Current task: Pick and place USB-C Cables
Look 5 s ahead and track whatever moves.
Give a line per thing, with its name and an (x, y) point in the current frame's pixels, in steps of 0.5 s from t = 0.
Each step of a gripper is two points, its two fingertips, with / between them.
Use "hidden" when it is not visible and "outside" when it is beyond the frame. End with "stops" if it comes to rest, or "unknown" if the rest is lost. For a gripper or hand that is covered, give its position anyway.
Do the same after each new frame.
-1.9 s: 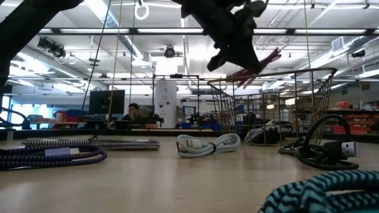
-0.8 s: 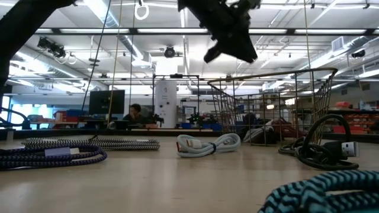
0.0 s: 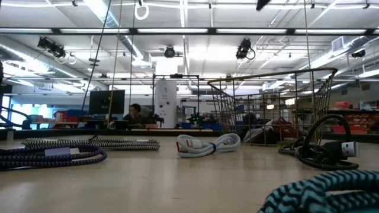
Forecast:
red braided cable: (280, 129) (280, 129) (280, 129) (280, 129) (280, 129) (268, 131) (242, 133) (212, 134) (190, 134) (187, 135) (185, 136)
gold wire basket: (272, 107) (272, 107) (272, 107) (272, 107) (272, 107) (257, 106) (236, 107) (218, 108) (205, 107) (204, 106) (203, 105)
robot's right gripper: (258, 11)/(258, 11) (269, 65)/(269, 65) (266, 89)/(267, 89) (264, 89)/(266, 90) (267, 101)/(269, 102) (267, 106)/(268, 107) (265, 109)/(265, 109) (247, 106)/(247, 106) (246, 103)/(247, 103) (259, 101)/(259, 101) (261, 98)/(261, 98)

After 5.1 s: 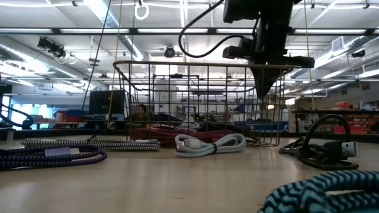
light grey cable: hidden hidden hidden hidden hidden hidden hidden hidden (323, 6) hidden (228, 37)
robot's right gripper: (260, 98)/(261, 98) (251, 91)/(258, 92) (254, 46)/(258, 51) (339, 43)/(345, 46) outside outside outside outside outside outside (236, 27)/(236, 28)

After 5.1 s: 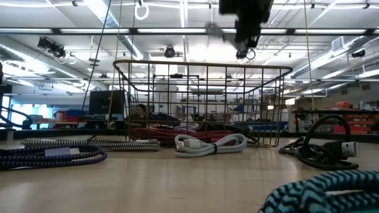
light grey cable: (228, 37) (223, 85) (226, 86) (234, 126) stops
robot's right gripper: (238, 44)/(237, 45) (242, 93)/(241, 94) (247, 90)/(245, 93) (245, 81)/(241, 85) (269, 23)/(271, 31) (323, 12)/(333, 15) outside outside outside outside outside

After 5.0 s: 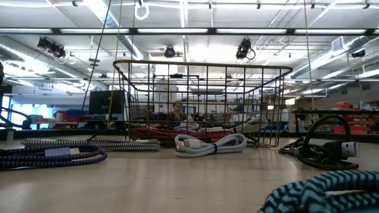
green braided cable: hidden (230, 5) (208, 61) (211, 106) (210, 113) (208, 119) stops
robot's left gripper: outside outside outside outside outside outside outside (51, 76)/(57, 72) (42, 116)/(50, 110) (50, 120)/(58, 113) (49, 133)/(49, 128)
robot's right gripper: outside (242, 9)/(241, 11) (235, 70)/(234, 72) (241, 109)/(240, 110) (235, 96)/(228, 102) (232, 71)/(231, 72) (249, 52)/(252, 53) (252, 41)/(254, 42) (251, 41)/(253, 42) (247, 40)/(250, 41) (246, 40)/(249, 41)

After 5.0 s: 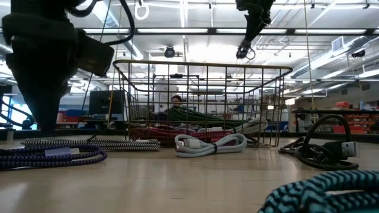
light grey cable: (234, 127) (234, 127) (235, 127) (236, 135) stops
black and white braided cable: (91, 144) (90, 144) (84, 133) (108, 63) (185, 20) (207, 52) (211, 104) (210, 114) stops
robot's left gripper: (49, 133)/(49, 128) (36, 156)/(31, 158) (33, 131)/(31, 130) (43, 58)/(40, 56) (161, 28)/(161, 27) (177, 61)/(176, 60) (184, 106)/(184, 106) (185, 110)/(187, 109) (180, 94)/(186, 90) (167, 44)/(175, 36) (136, 5)/outside

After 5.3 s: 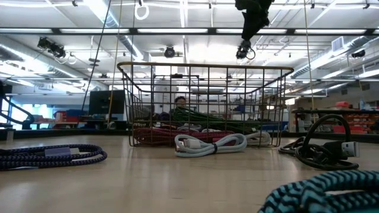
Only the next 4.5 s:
purple braided cable: (52, 157) (51, 157) (51, 156) (50, 156) (50, 156) (44, 156) (42, 155) (42, 154) (41, 153) (39, 151)
robot's left gripper: outside outside (1, 159)/(4, 162) (45, 116)/(38, 119) (24, 116)/(10, 118) outside (10, 145)/(2, 153) (44, 132)/(41, 141) (24, 154)/(18, 163) (37, 148)/(41, 156)

